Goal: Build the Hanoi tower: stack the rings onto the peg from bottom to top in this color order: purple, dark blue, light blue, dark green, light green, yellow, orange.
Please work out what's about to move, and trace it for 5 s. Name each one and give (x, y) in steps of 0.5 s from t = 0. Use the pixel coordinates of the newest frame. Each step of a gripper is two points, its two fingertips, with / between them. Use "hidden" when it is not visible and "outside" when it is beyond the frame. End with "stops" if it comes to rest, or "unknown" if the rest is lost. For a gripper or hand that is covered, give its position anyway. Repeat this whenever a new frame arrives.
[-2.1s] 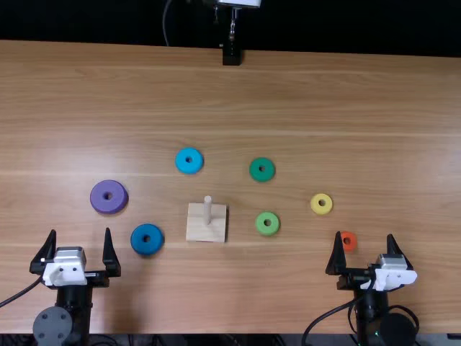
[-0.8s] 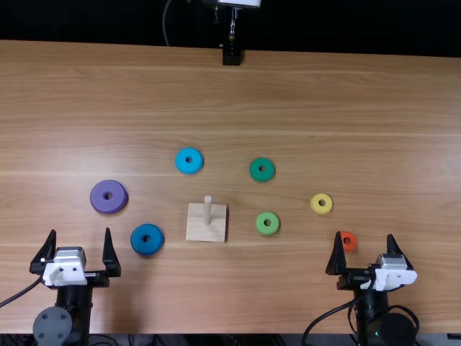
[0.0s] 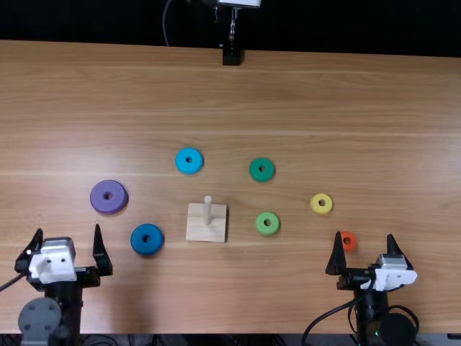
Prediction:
purple ring: (109, 197) (109, 197) (109, 197) (109, 197) (109, 197) (109, 197) hidden hidden (103, 204) (106, 196) (128, 192)
robot's left gripper: (44, 229)/(98, 225) (56, 197)/(106, 197) (71, 175)/(118, 179) (78, 179)/(122, 183) (88, 190)/(130, 195) (85, 191)/(127, 194) (87, 195)/(129, 198) (88, 194)/(130, 198) (90, 203)/(125, 207) (87, 181)/(127, 189) (111, 193)/(153, 203)

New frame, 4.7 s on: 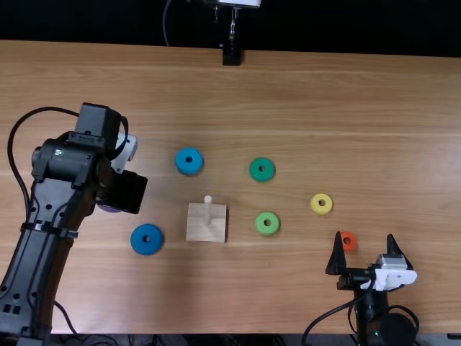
purple ring: (111, 192) (143, 192) (170, 192) (195, 193) (201, 196) (207, 199) (207, 213) (206, 221) stops
robot's left gripper: (95, 188)/(136, 198) (126, 187)/(168, 196) (156, 185)/(197, 196) (178, 187)/(219, 199) (184, 190)/(225, 202) (189, 192)/(229, 205) (188, 192)/(230, 205) (177, 180)/(224, 191) (120, 158)/(172, 159) (124, 192)/(170, 199) (117, 217)/(159, 230)

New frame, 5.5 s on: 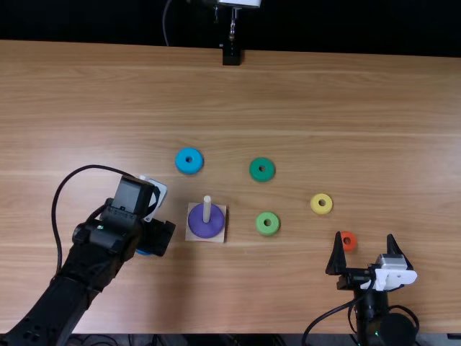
robot's left gripper: (123, 214)/(164, 230) (129, 220)/(168, 237) (129, 222)/(167, 240) (127, 228)/(165, 246) (126, 229)/(165, 247) (126, 232)/(164, 250) (134, 236)/(162, 249) (131, 239)/(160, 253) (130, 209)/(164, 218) (142, 192)/(179, 200) (160, 191)/(197, 201)

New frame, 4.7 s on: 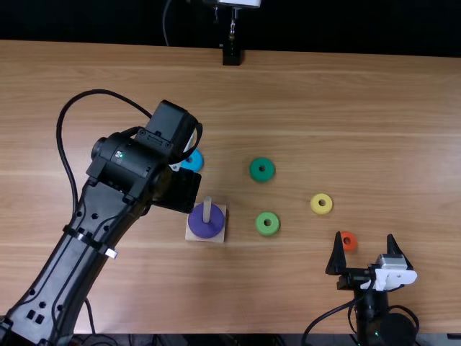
dark blue ring: hidden hidden (200, 195) hidden (207, 196) (207, 197) (205, 203) (204, 212) (203, 221) stops
robot's left gripper: (150, 186)/(187, 195) (169, 190)/(206, 200) (180, 191)/(215, 202) (186, 188)/(222, 199) (189, 191)/(224, 202) (189, 192)/(225, 203) (189, 199)/(224, 210) (184, 202)/(225, 214) (181, 176)/(227, 184) (173, 127)/(219, 134) (167, 131)/(205, 151)

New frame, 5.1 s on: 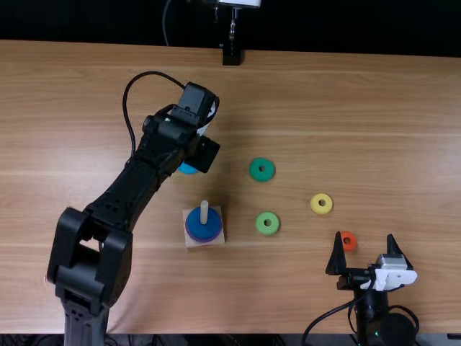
light blue ring: (189, 161) (189, 161) (189, 161) (188, 160) (188, 160) (187, 156) (182, 147) hidden hidden hidden hidden
robot's left gripper: (165, 134)/(202, 153) (164, 142)/(200, 160) (165, 146)/(201, 163) (166, 149)/(201, 166) (176, 152)/(200, 165) (176, 148)/(201, 161) (170, 139)/(197, 152) (174, 148)/(205, 160) (174, 178)/(207, 190) (177, 189)/(210, 201) (181, 191)/(214, 203)

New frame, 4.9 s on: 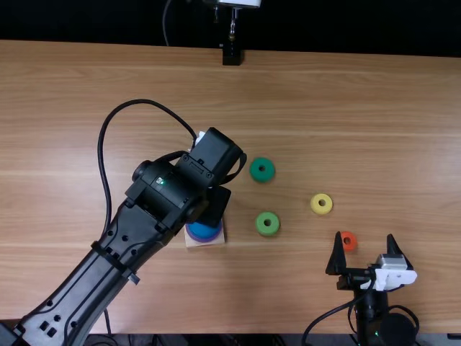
robot's left gripper: (180, 191)/(213, 203) (183, 191)/(217, 203) (184, 192)/(217, 204) (188, 195)/(220, 207) (187, 198)/(219, 210) (183, 201)/(220, 216) (190, 162)/(235, 175) (85, 123)/(140, 118) (51, 187)/(101, 176) (61, 228)/(106, 221) (63, 229)/(112, 227)

